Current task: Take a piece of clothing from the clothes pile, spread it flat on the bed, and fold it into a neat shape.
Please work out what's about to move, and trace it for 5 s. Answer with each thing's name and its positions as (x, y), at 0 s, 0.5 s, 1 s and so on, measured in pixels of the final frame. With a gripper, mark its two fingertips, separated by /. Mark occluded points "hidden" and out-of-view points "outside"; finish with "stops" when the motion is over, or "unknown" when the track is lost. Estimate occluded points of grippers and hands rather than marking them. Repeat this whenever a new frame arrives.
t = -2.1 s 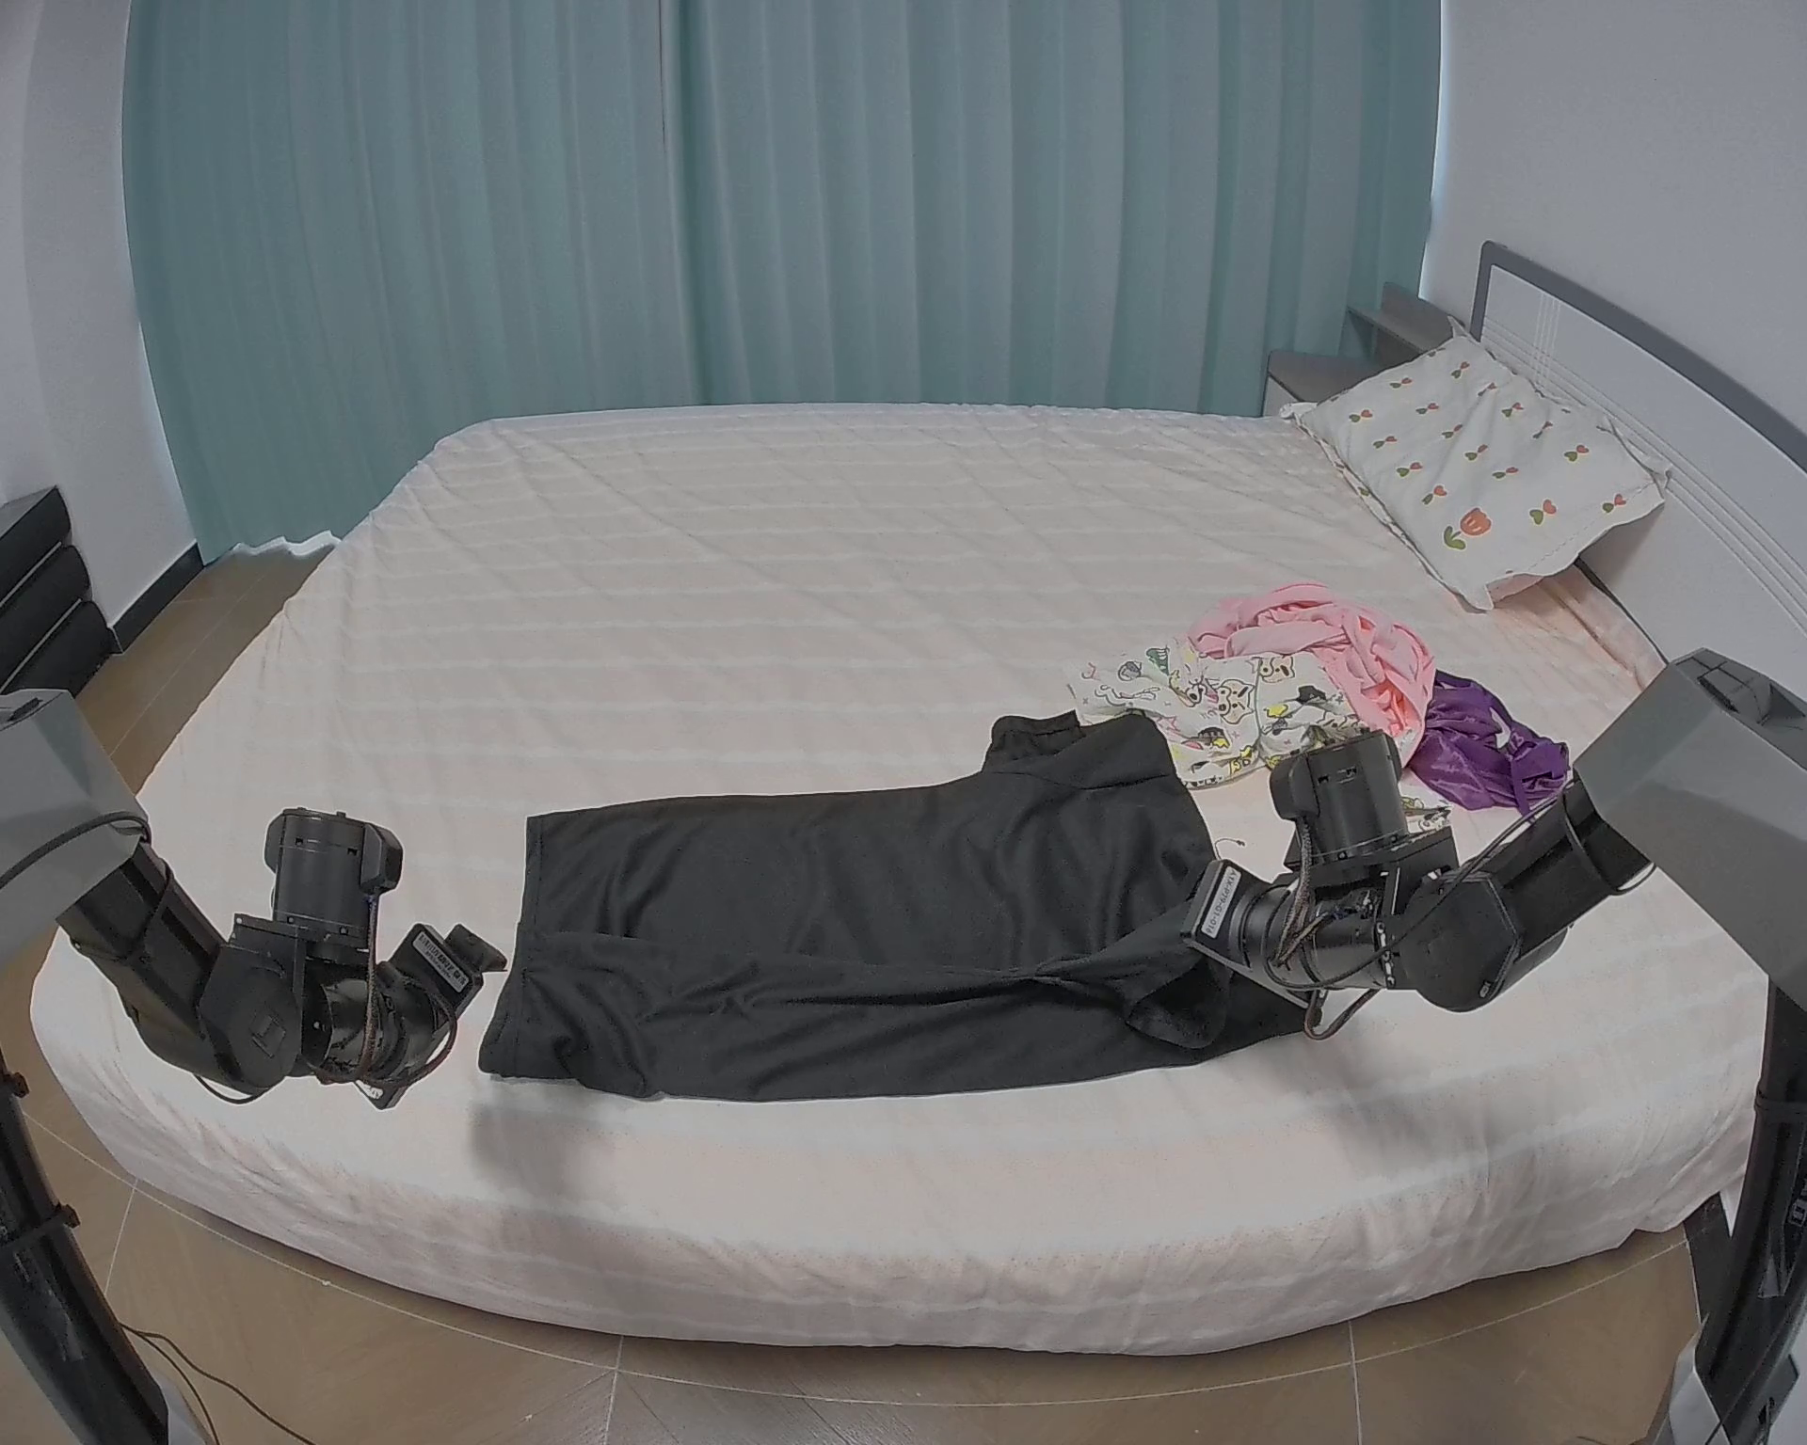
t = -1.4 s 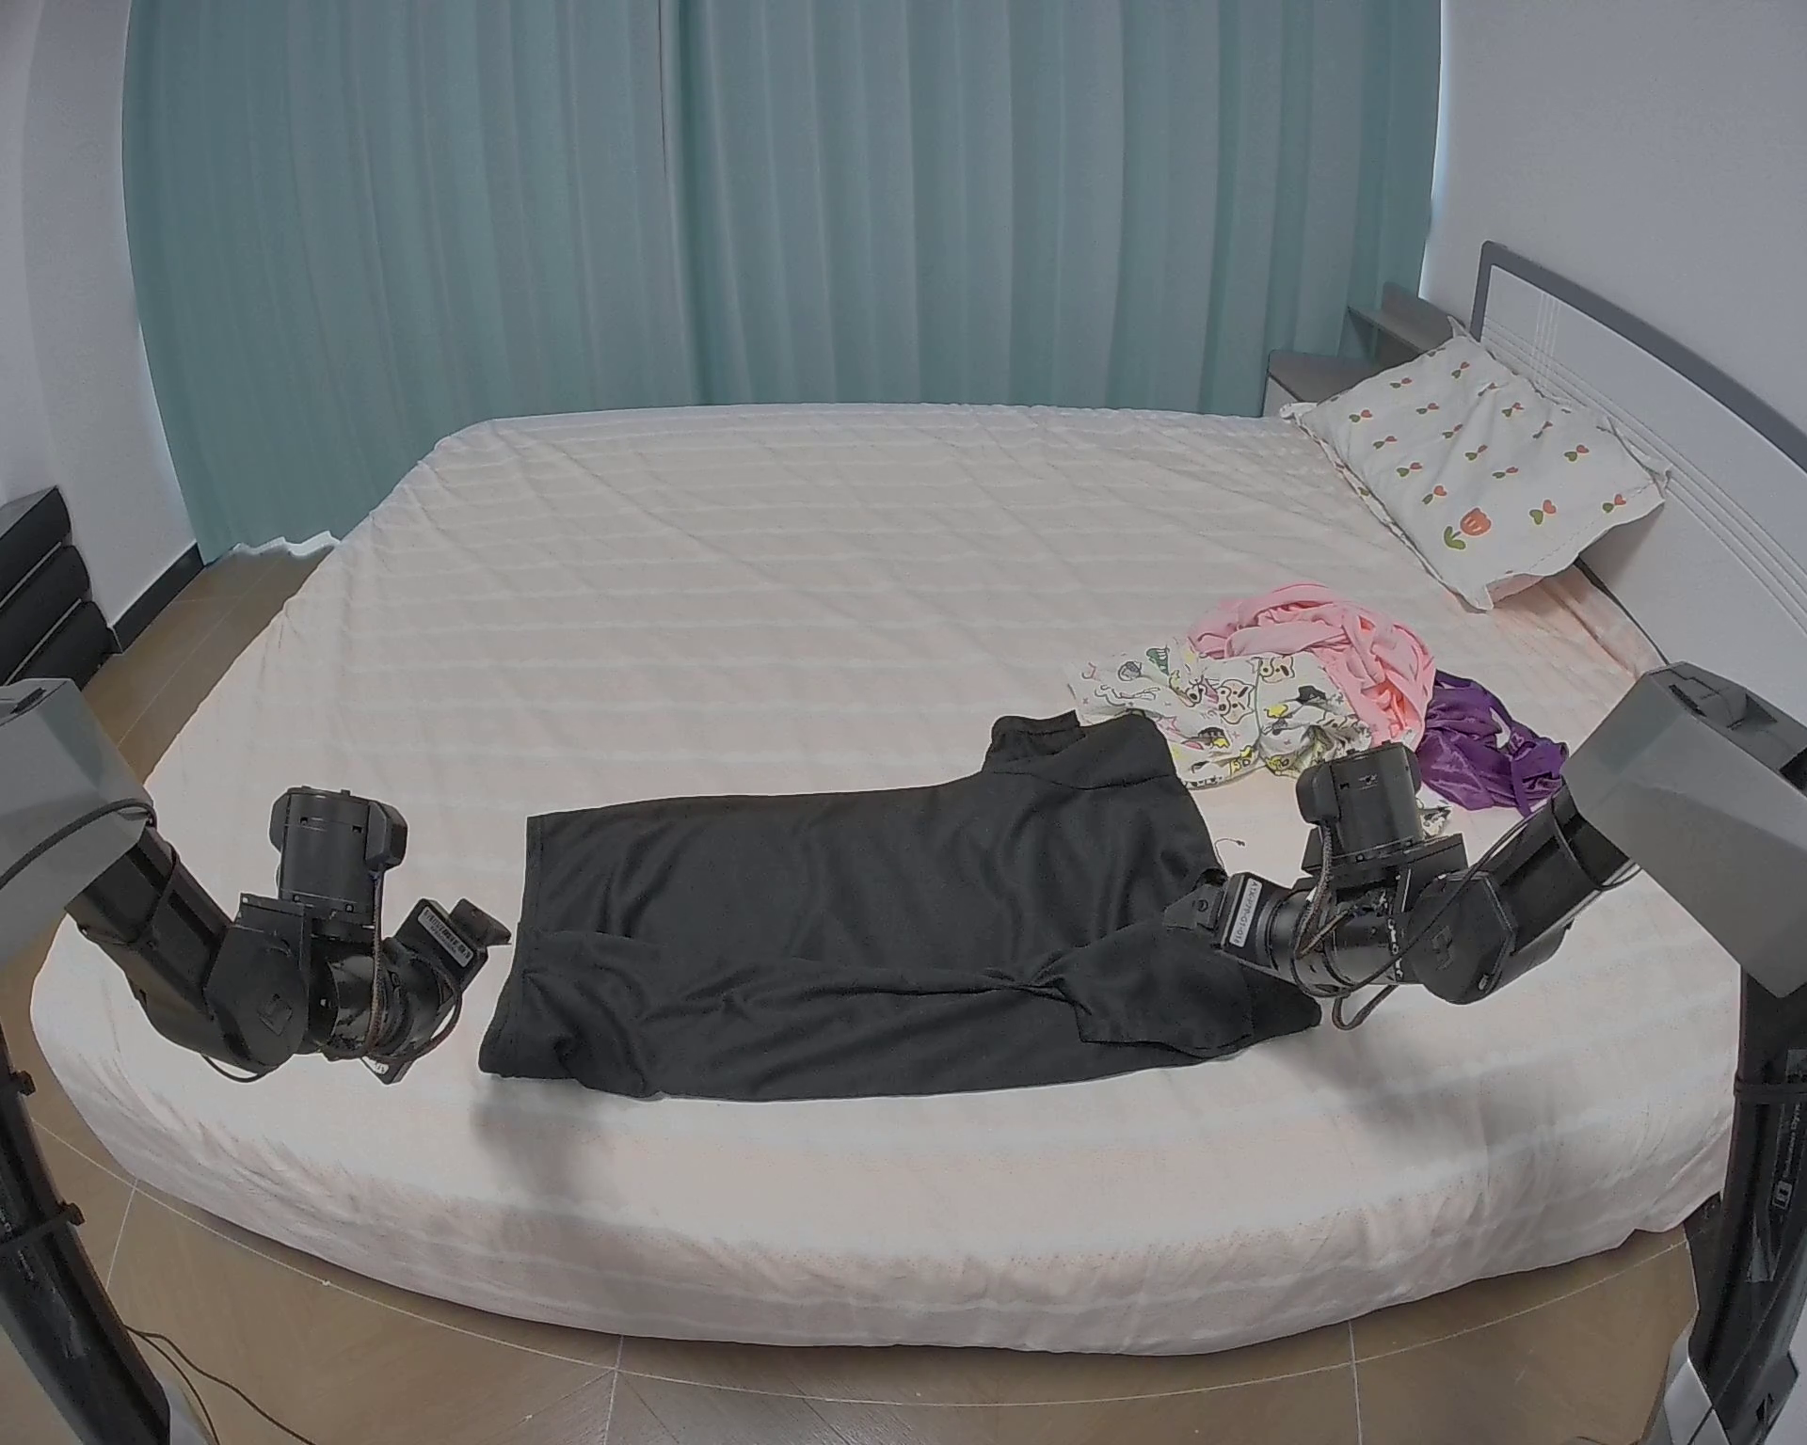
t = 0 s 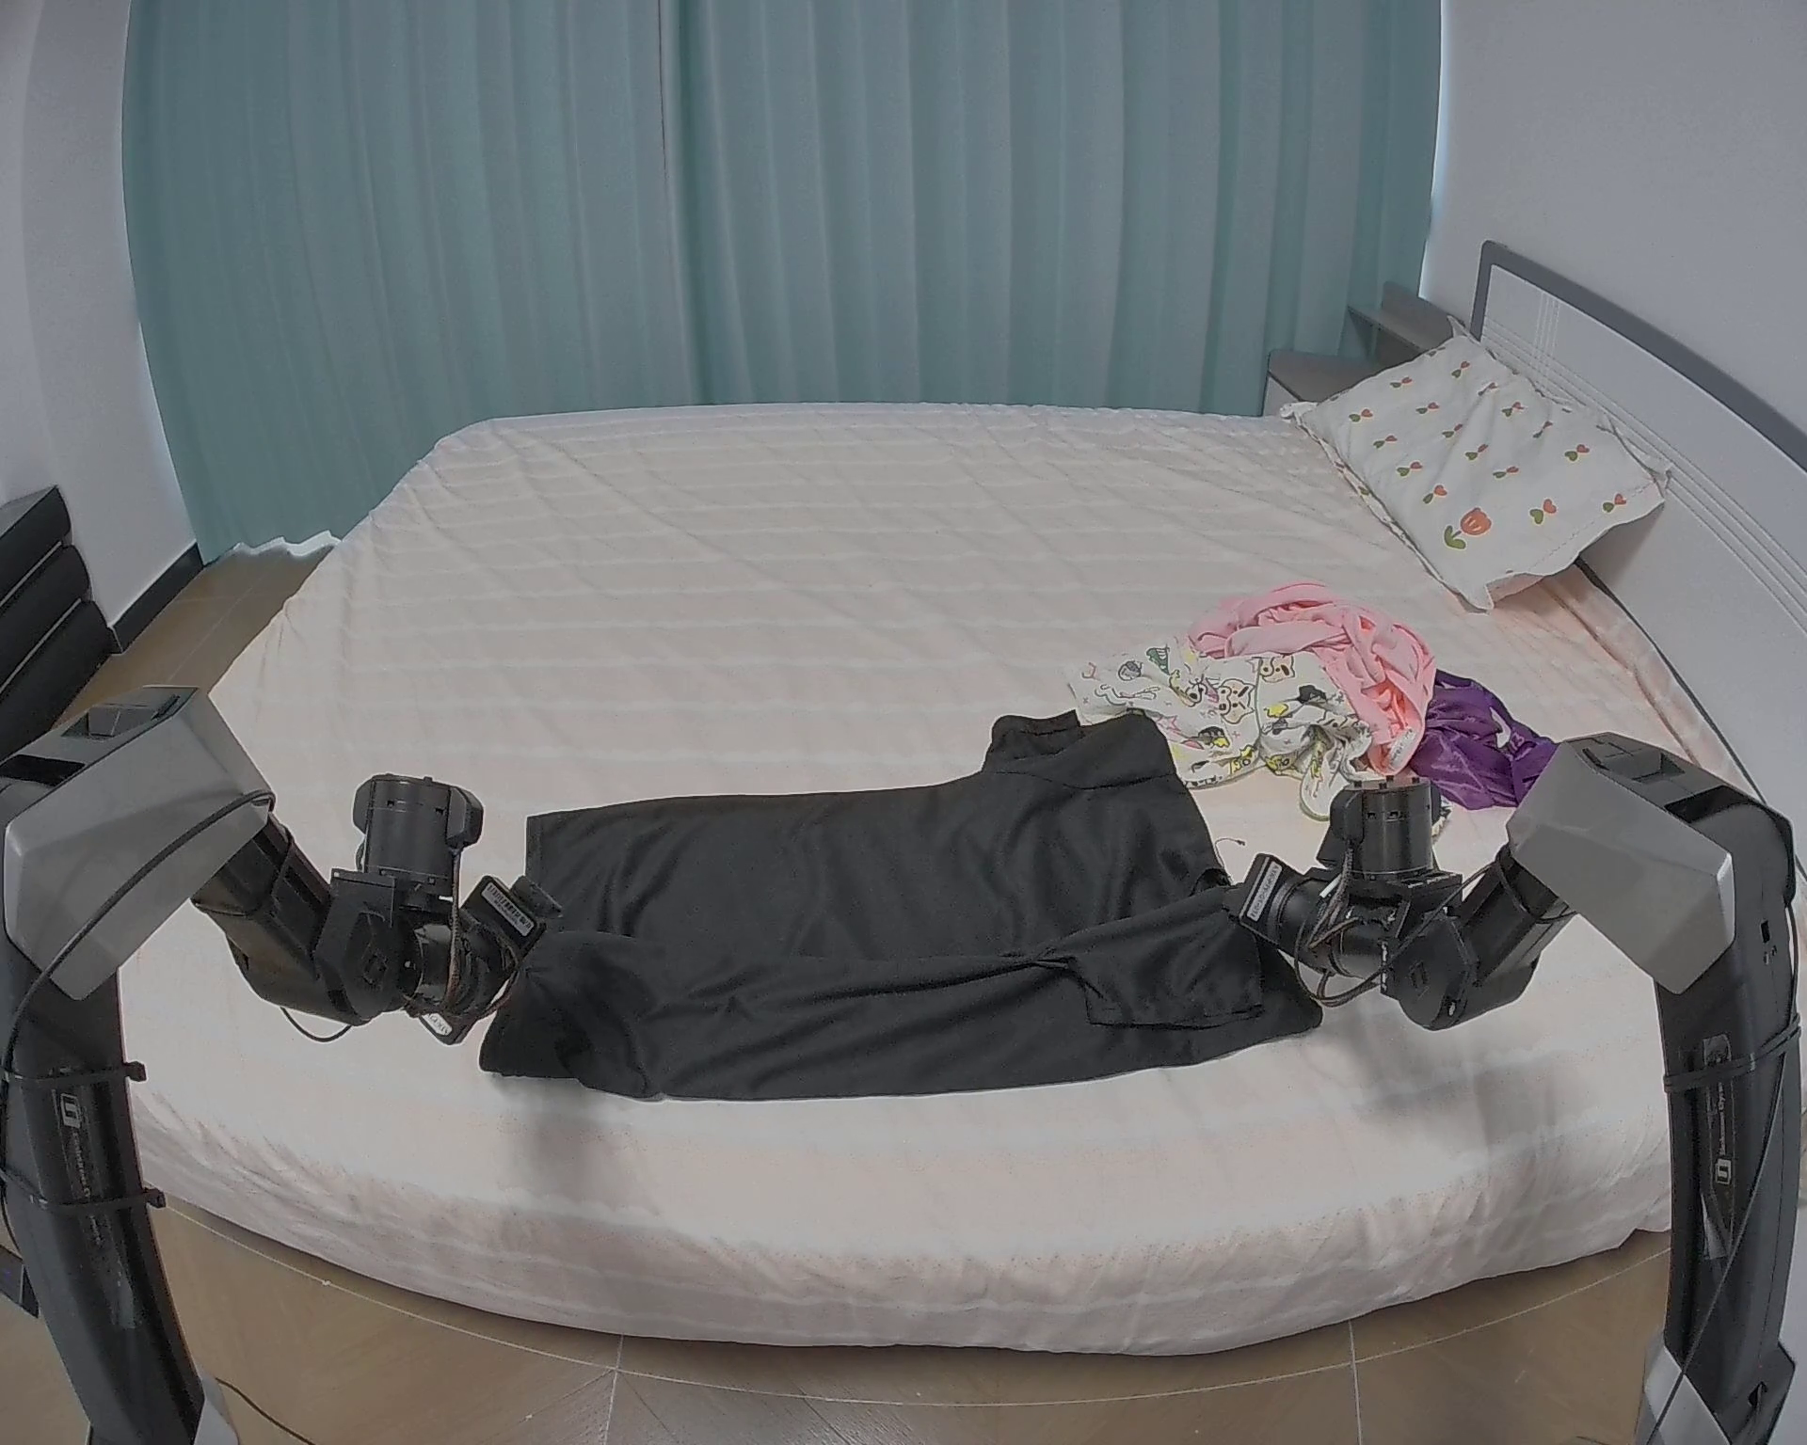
black T-shirt: (898, 931) (898, 931) (898, 931) (898, 949) (899, 978) (900, 1007) (901, 1022) stops
robot's left gripper: (481, 1008)/(553, 915) (530, 948)/(550, 924) (527, 951)/(531, 947) (497, 942)/(500, 936) (487, 904)/(491, 899) (513, 949)/(517, 944) (516, 994)/(521, 990) (475, 1023)/(558, 966) (500, 1038)/(555, 1006) (509, 1045)/(514, 1042) (493, 1047)/(498, 1044)
robot's right gripper: (1231, 897)/(1236, 900) (1227, 900)/(1231, 903) (1228, 880)/(1232, 882) (1201, 881)/(1257, 916) (1235, 829)/(1310, 881) (1222, 848)/(1297, 896) (1213, 882)/(1291, 920) (1209, 892)/(1287, 925) (1198, 891)/(1276, 921) (1180, 940)/(1259, 951) (1220, 961)/(1226, 961)

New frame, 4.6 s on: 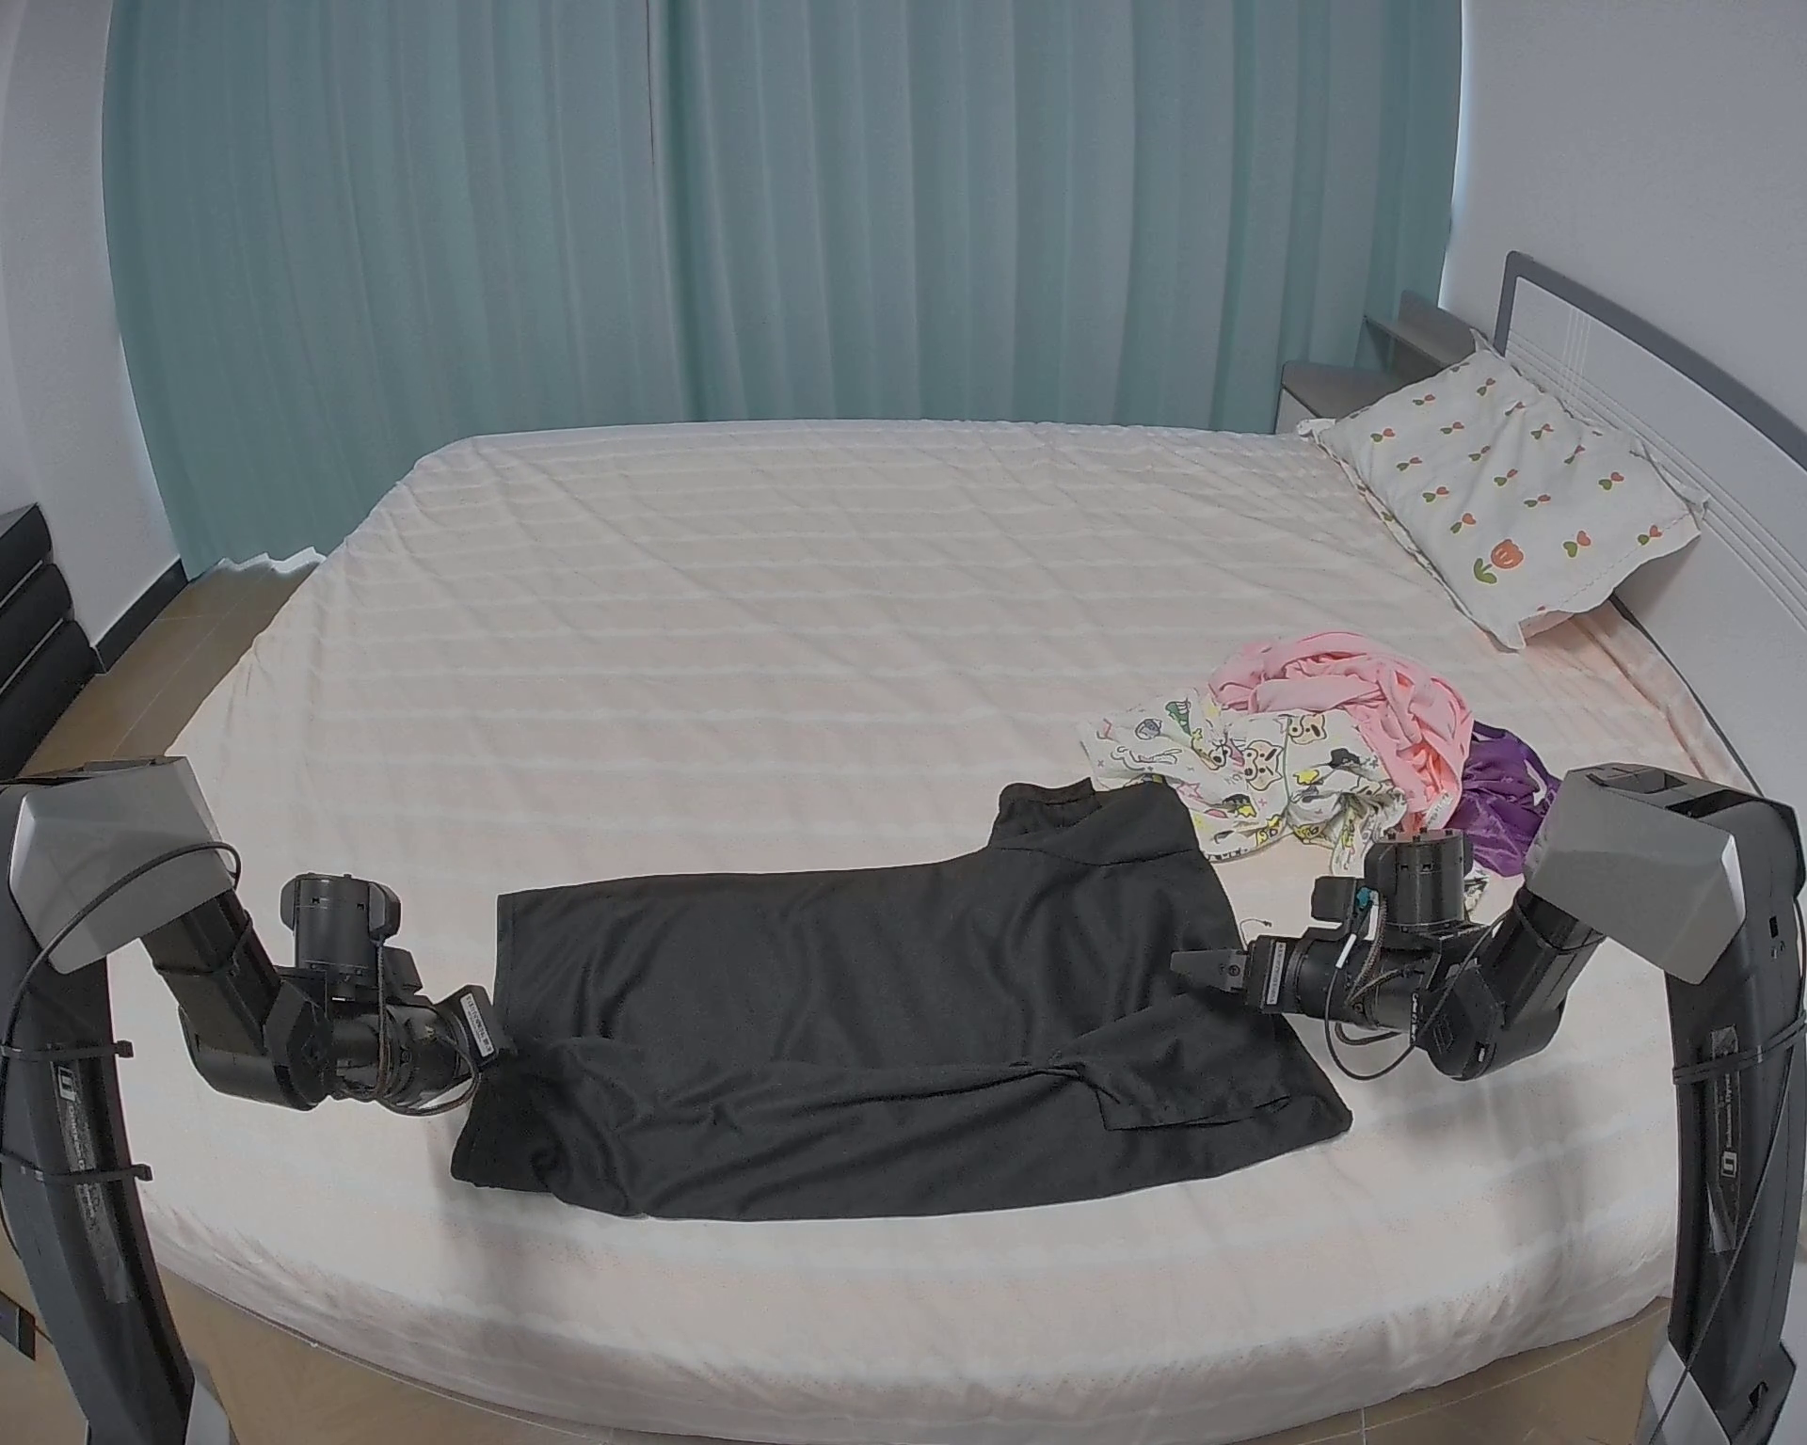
robot's left gripper: (505, 1050)/(509, 1047) (487, 1046)/(492, 1043) (470, 1045)/(475, 1042) (457, 1033)/(488, 1014) (446, 1102)/(529, 1043) (449, 1162)/(545, 1126) (487, 1158)/(495, 1156) (481, 1175)/(486, 1173) (466, 1185)/(472, 1183) (443, 1196)/(449, 1195) (400, 1199)/(499, 1180)
robot's right gripper: (1178, 955)/(1257, 961) (1226, 955)/(1231, 955) (1243, 894)/(1247, 895) (1225, 902)/(1254, 908) (1230, 907)/(1305, 944) (1253, 968)/(1326, 1014) (1250, 1007)/(1326, 1048) (1243, 1052)/(1321, 1081) (1304, 1064)/(1309, 1066) (1319, 1056)/(1323, 1057) (1283, 1015)/(1360, 1048)

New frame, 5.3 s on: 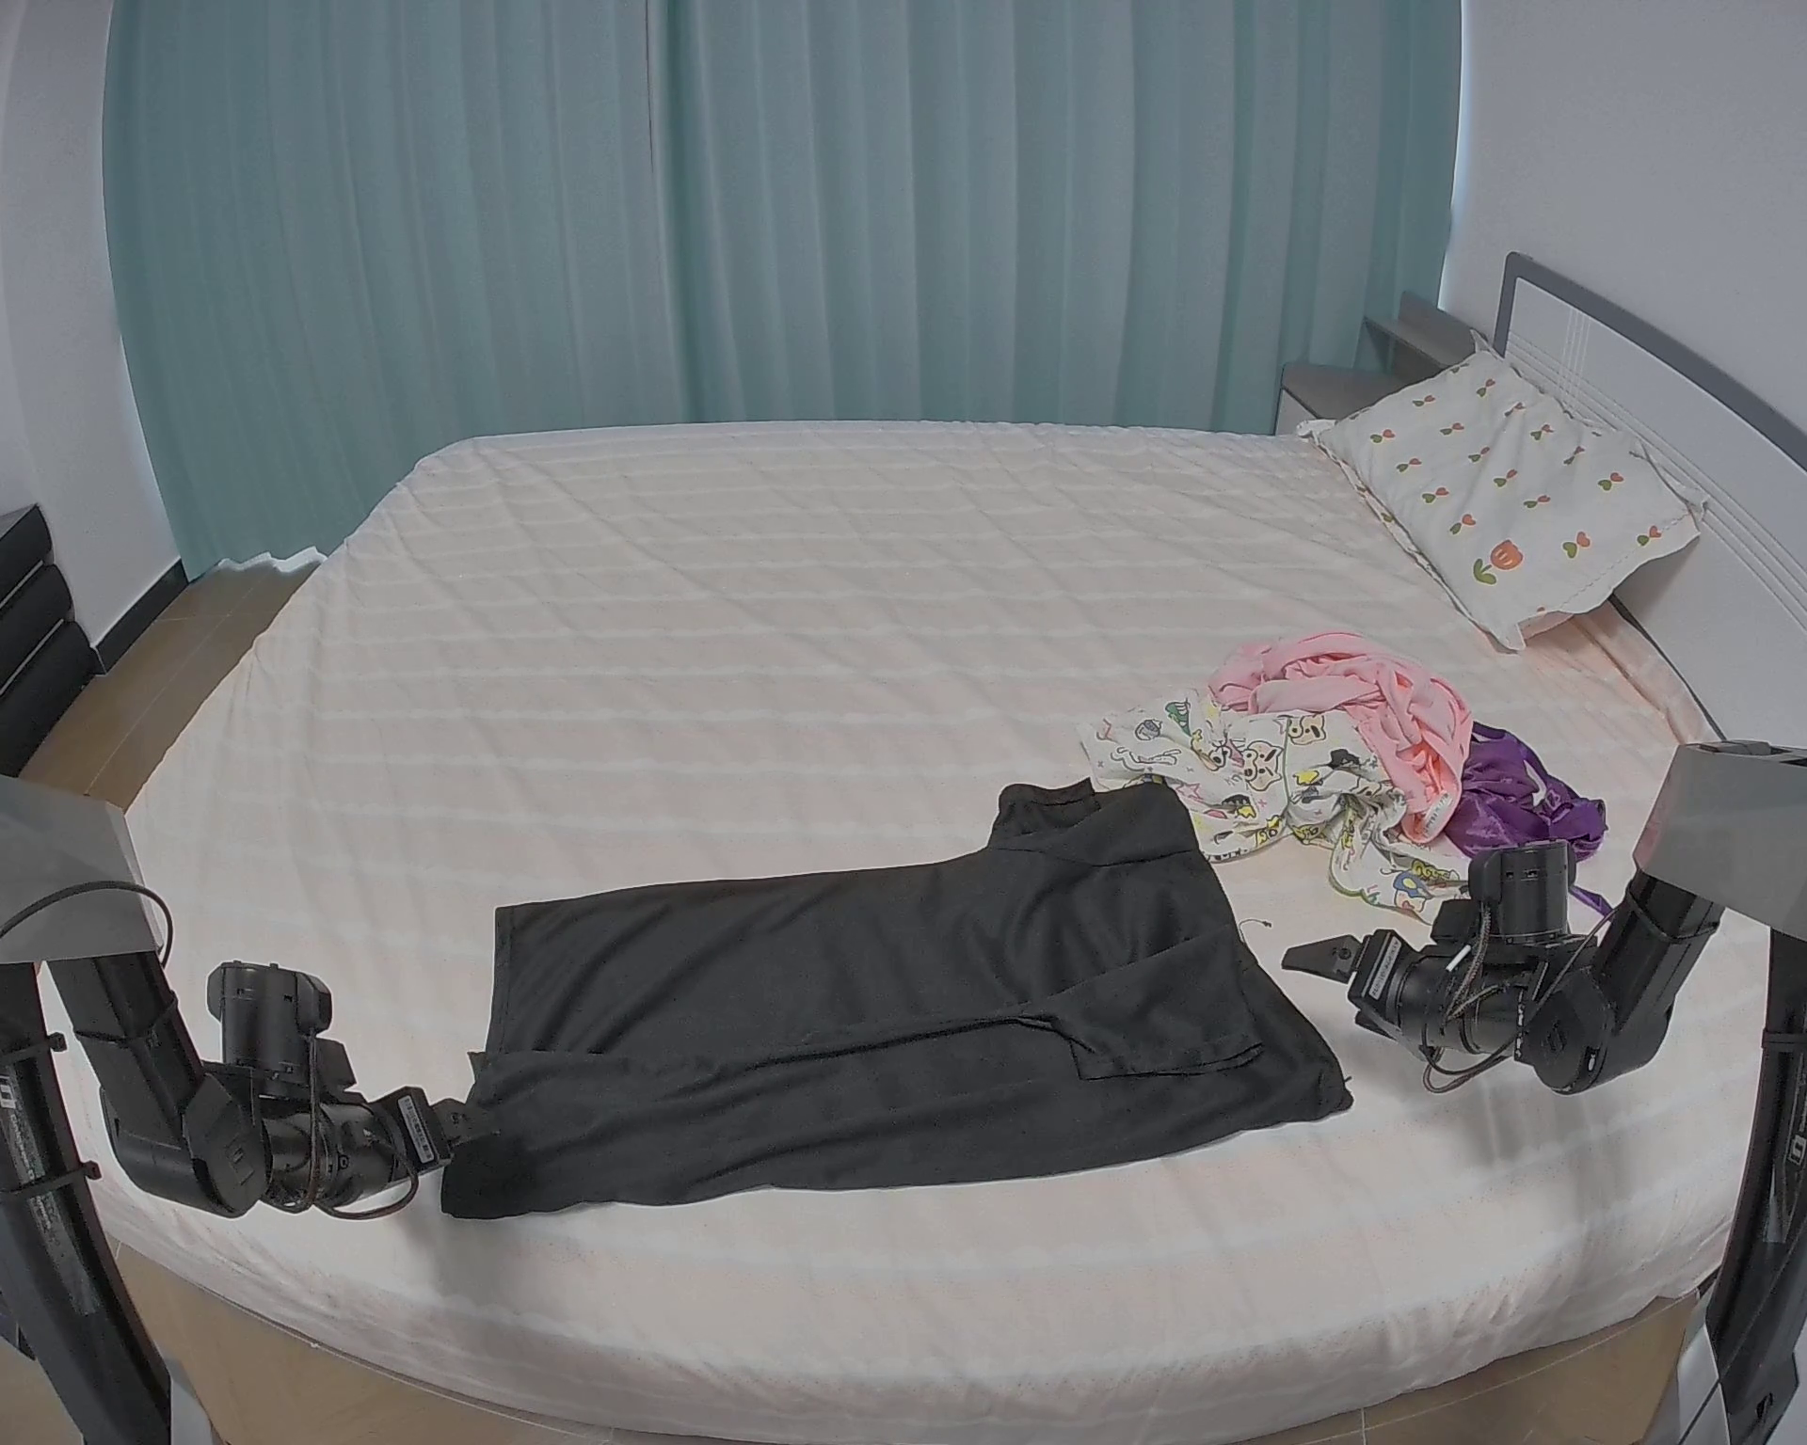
black T-shirt: (898, 1022) (898, 1078) (898, 1090) (898, 1097) (898, 1096) (898, 1093) (896, 1084) (893, 1076) (892, 1087) (901, 1132) (906, 1140)
robot's left gripper: (394, 1167)/(490, 1126) (394, 1127)/(487, 1082) (418, 1037)/(500, 973) (469, 1017)/(529, 975) (498, 979)/(503, 975) (514, 961)/(519, 957) (483, 941)/(487, 936) (446, 929)/(449, 924) (441, 968)/(445, 963) (435, 1104)/(440, 1101) (433, 1184)/(465, 1171)
robot's right gripper: (1290, 957)/(1360, 1014) (1287, 954)/(1357, 1013) (1277, 959)/(1348, 1016) (1224, 869)/(1298, 923) (1147, 848)/(1233, 878) (1159, 868)/(1186, 877) (1186, 839)/(1191, 840) (1194, 826)/(1198, 828) (1224, 861)/(1228, 863) (1253, 957)/(1257, 957) (1267, 1021)/(1274, 1021)

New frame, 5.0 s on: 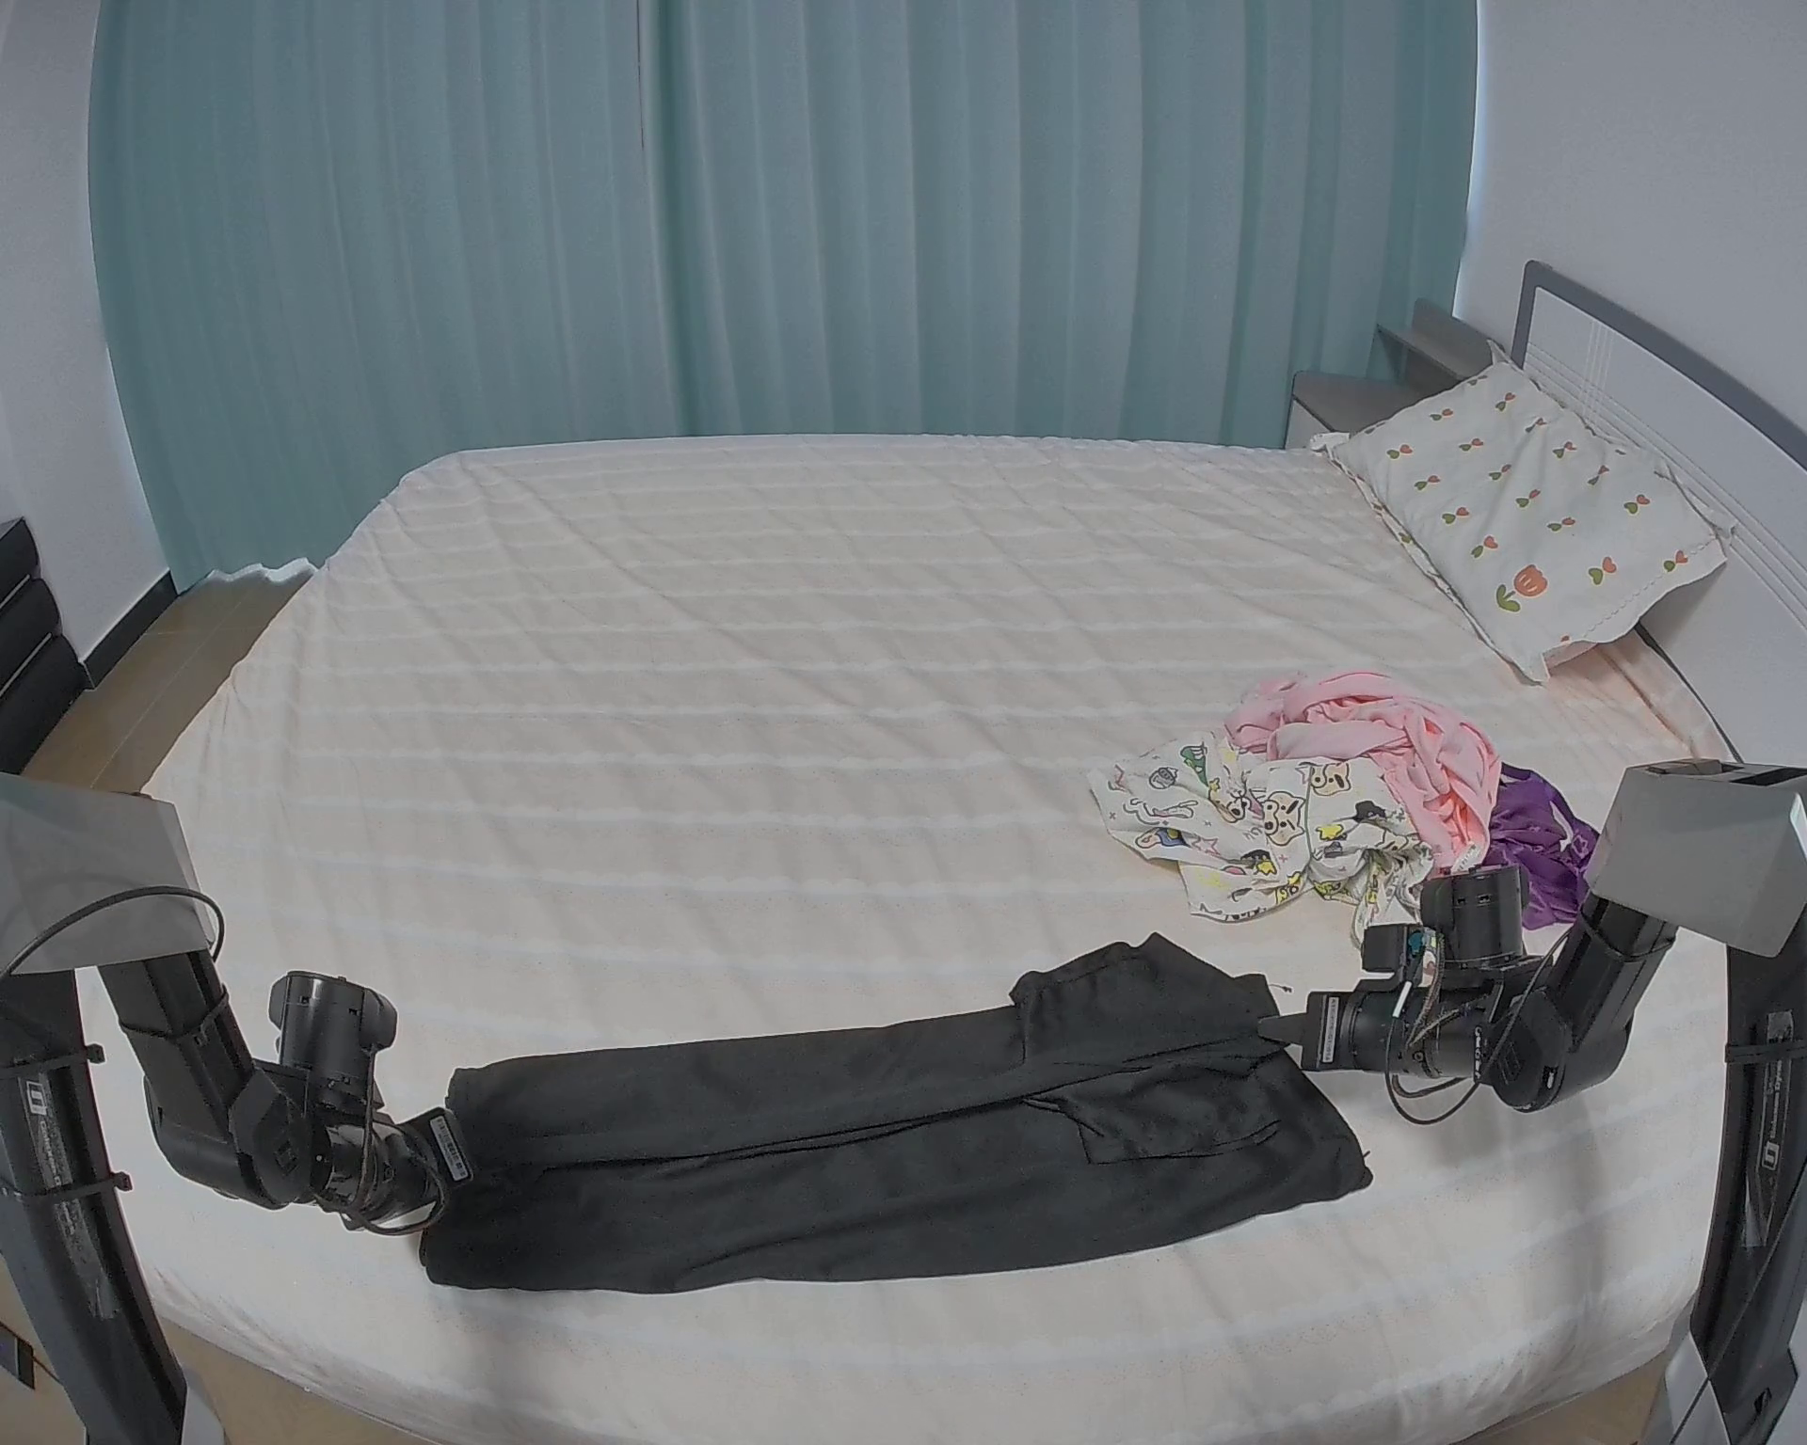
robot's left gripper: (433, 1184)/(465, 1171) (393, 1189)/(492, 1135) (413, 1148)/(493, 1059) (428, 1153)/(511, 1065) (433, 1143)/(519, 1056) (438, 1100)/(521, 1009) (441, 1103)/(524, 1012) (436, 1104)/(518, 1012) (423, 1081)/(510, 1009) (453, 1087)/(541, 1027) (449, 1105)/(539, 1053)
robot's right gripper: (1267, 1021)/(1274, 1021) (1240, 959)/(1319, 976) (1163, 959)/(1246, 977) (1231, 1015)/(1236, 1016) (1233, 1045)/(1291, 1049) (1141, 909)/(1230, 943) (1077, 946)/(1163, 989) (1125, 915)/(1205, 966) (1212, 941)/(1290, 996) (1236, 957)/(1310, 1018) (1235, 962)/(1310, 1023)

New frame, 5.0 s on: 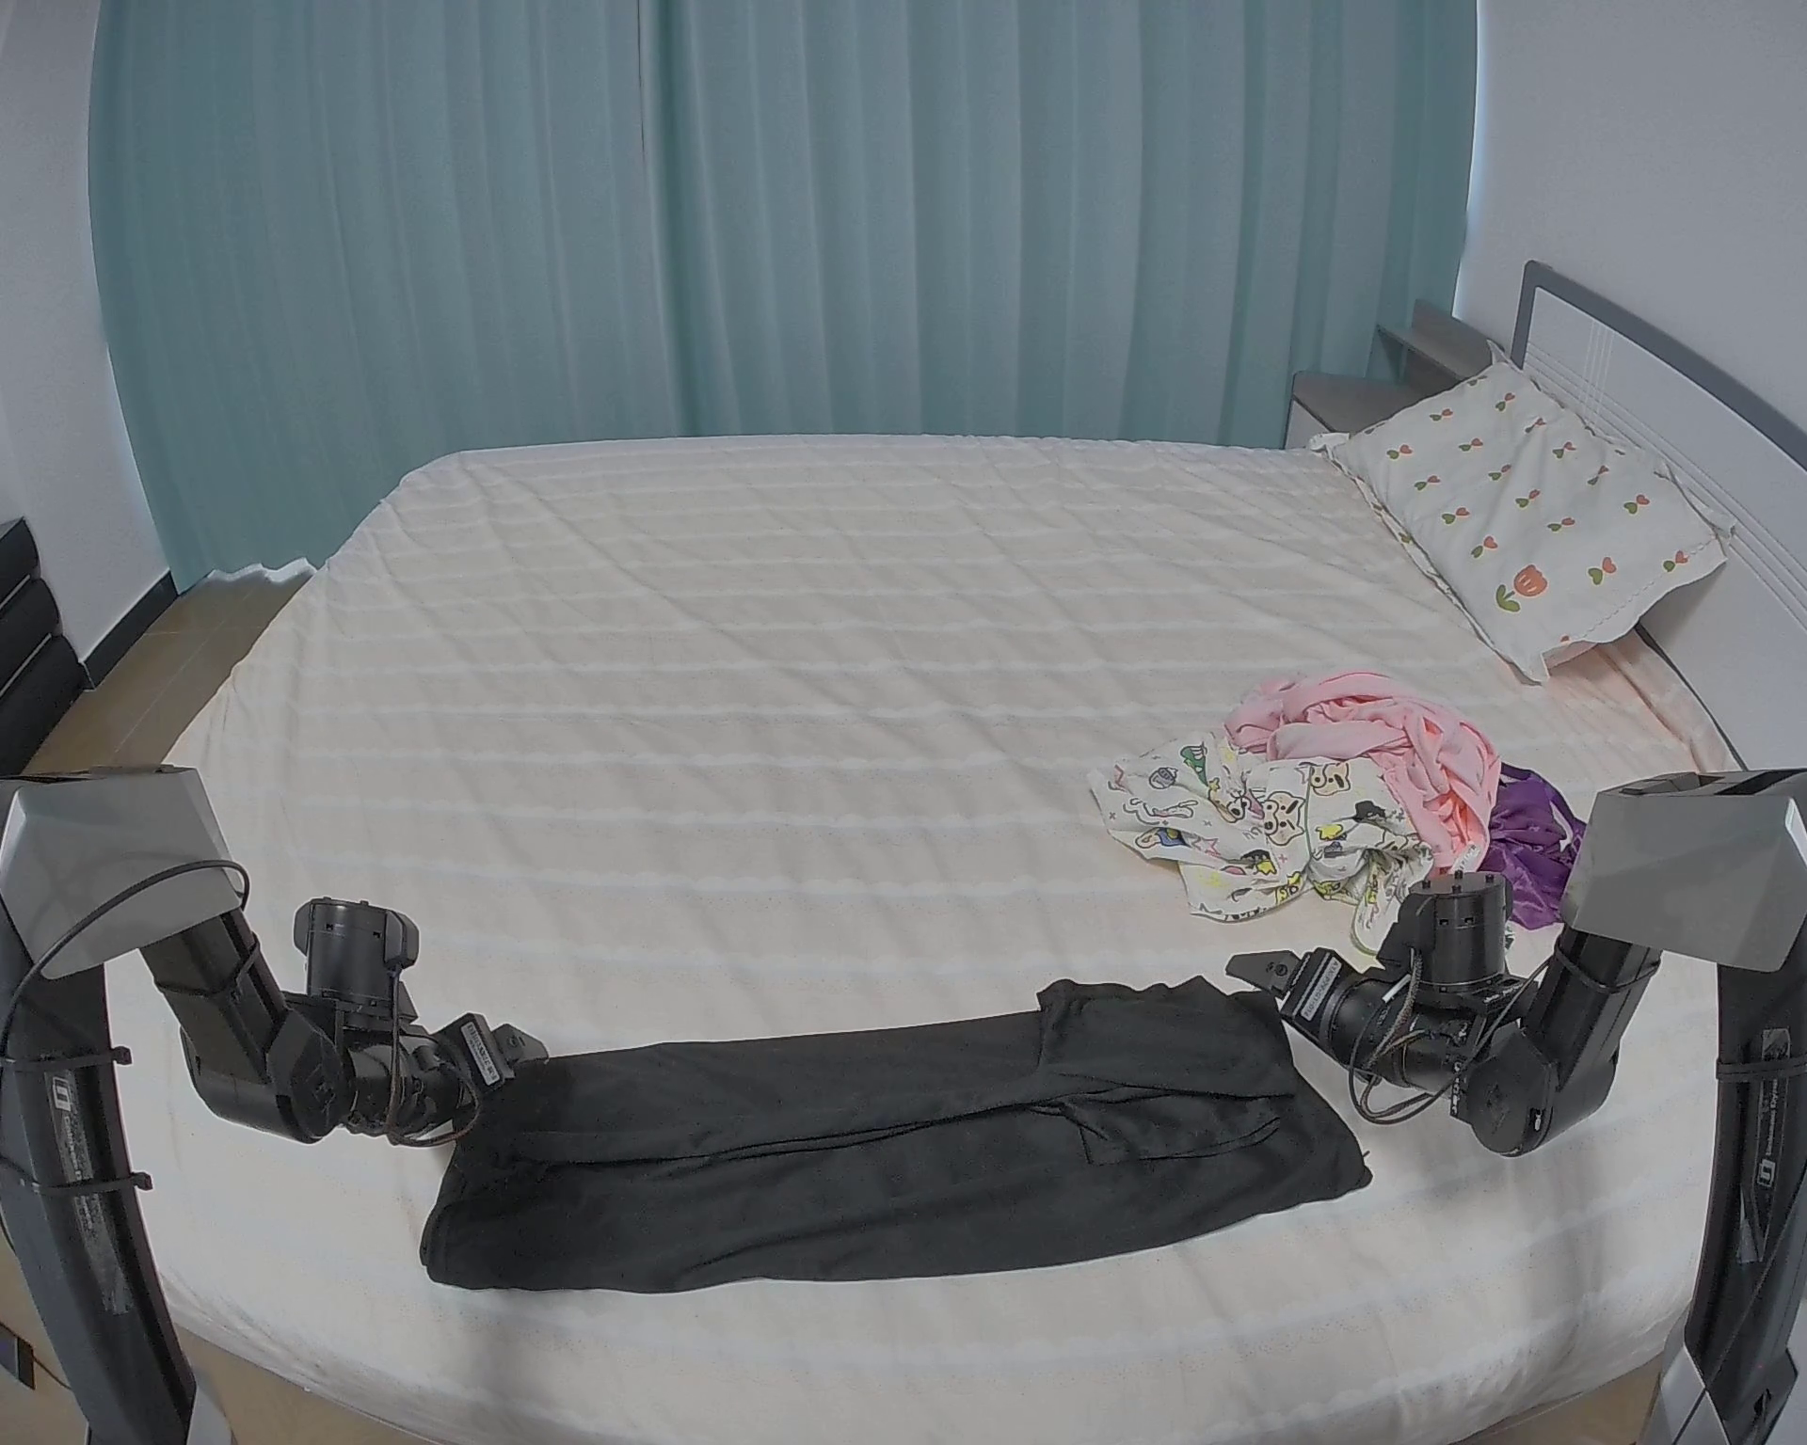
black T-shirt: (906, 1146) (901, 1146) (892, 1143) (892, 1143) (892, 1143) (892, 1143) (892, 1143) (892, 1143) (889, 1143) (858, 1146) (740, 1152)
robot's left gripper: (449, 1105)/(539, 1053) (468, 1063)/(473, 1060) (454, 1040)/(461, 1034) (432, 1085)/(511, 1017) (430, 1113)/(522, 1075) (432, 1130)/(525, 1095) (441, 1121)/(535, 1089) (459, 1139)/(556, 1117) (497, 1135)/(504, 1133) (426, 1092)/(432, 1090) (295, 1045)/(299, 1040)

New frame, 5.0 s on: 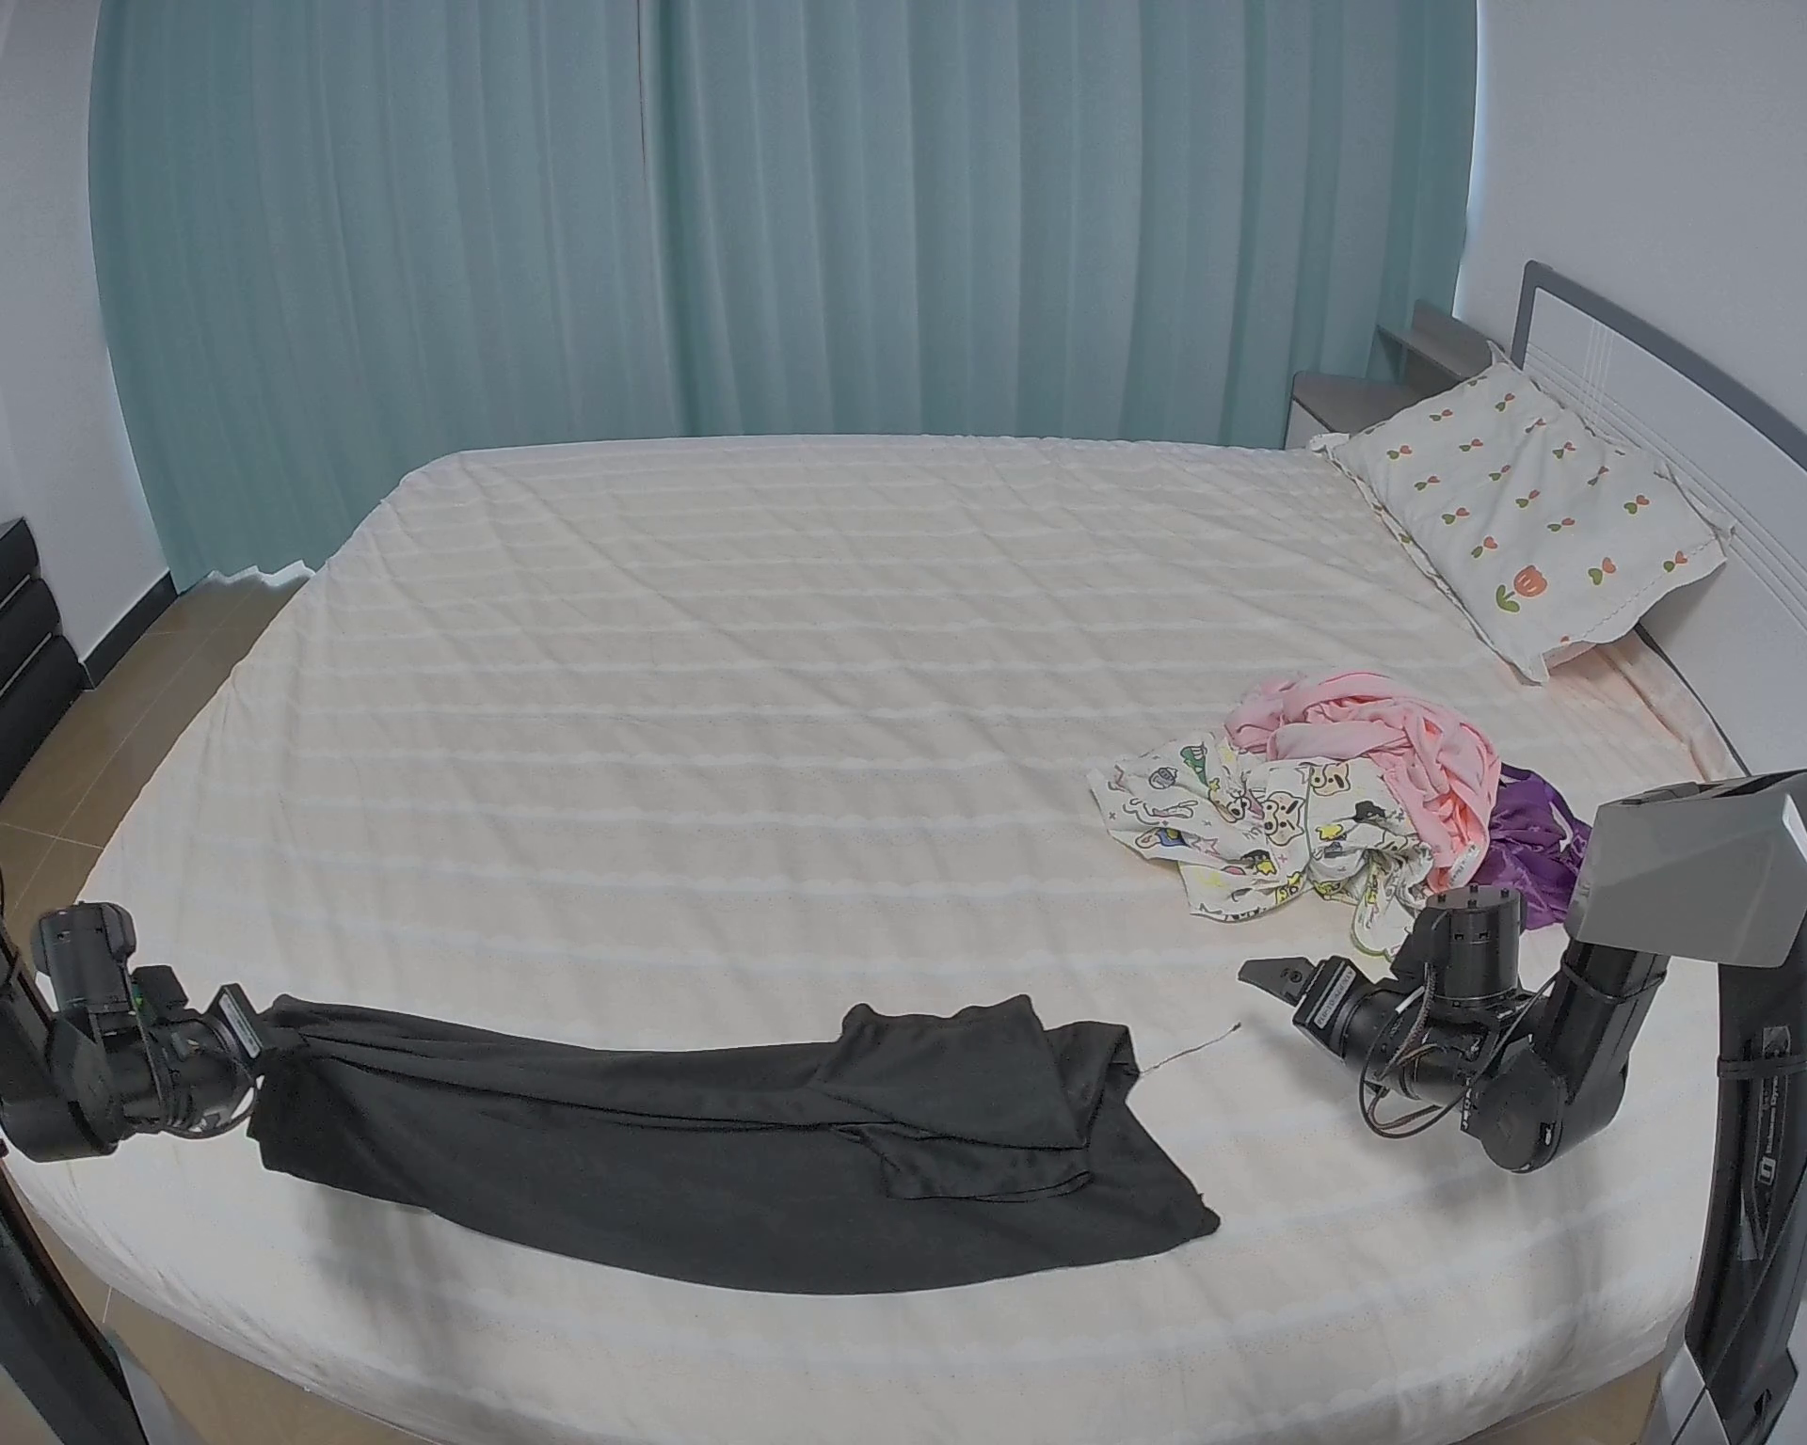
black T-shirt: (740, 1152) (707, 1147) (761, 1150) (736, 1156) (691, 1140) (674, 1138) (681, 1122) (696, 1092) (719, 1064) (786, 1053) (850, 1053)
robot's left gripper: (295, 1045)/(299, 1040) (301, 1005)/(306, 999) (471, 1013)/(479, 1007) (576, 1026)/(585, 1020) (698, 1047)/(706, 1042) (754, 1075)/(793, 1055) (738, 1061)/(851, 965) (658, 1129)/(775, 1035) (589, 1091)/(694, 987) (522, 1062)/(615, 954) (506, 1057)/(595, 948)
robot's right gripper: (1248, 968)/(1318, 1032) (1253, 962)/(1322, 1027) (1254, 961)/(1323, 1027) (1254, 960)/(1324, 1026) (1254, 961)/(1324, 1027) (1249, 967)/(1319, 1032) (1246, 970)/(1317, 1035) (1214, 969)/(1288, 1030) (1100, 997)/(1187, 1046) (950, 1058)/(1053, 1085) (937, 1105)/(1044, 1108)

